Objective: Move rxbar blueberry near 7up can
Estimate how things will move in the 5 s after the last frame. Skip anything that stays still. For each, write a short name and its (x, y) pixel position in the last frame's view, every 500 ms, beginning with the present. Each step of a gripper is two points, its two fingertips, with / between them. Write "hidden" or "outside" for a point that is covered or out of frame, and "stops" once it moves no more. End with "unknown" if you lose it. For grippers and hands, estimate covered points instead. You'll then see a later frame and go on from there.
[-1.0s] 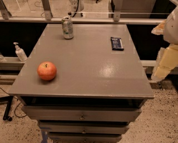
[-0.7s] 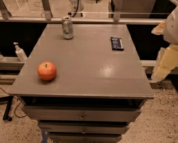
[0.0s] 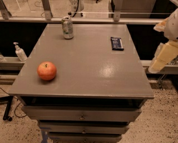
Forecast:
robot gripper: (150, 71)/(154, 28) (143, 58)/(155, 25) (134, 52)/(152, 28) (131, 52)/(149, 29) (124, 53)/(143, 32) (115, 53)/(133, 34) (110, 54)/(128, 36) (111, 52)/(128, 36) (112, 49)/(128, 37) (114, 48)/(126, 39) (115, 47)/(123, 40)

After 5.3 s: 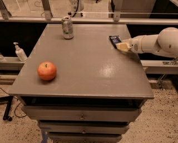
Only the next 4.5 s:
dark blue rxbar blueberry: (116, 42) (110, 38) (102, 33) (92, 34) (85, 39) (79, 39) (75, 39) stops
silver and green 7up can: (67, 28) (67, 28) (67, 28) (67, 28) (67, 28) (66, 27) (63, 27) stops
robot gripper: (117, 46)/(122, 42) (111, 40)/(115, 36) (104, 34)/(107, 29) (94, 35)/(98, 31) (86, 39)/(89, 34) (81, 41)/(84, 36) (77, 41)/(80, 36) (74, 44)/(85, 34) (80, 44)/(95, 30) (86, 42)/(103, 27)

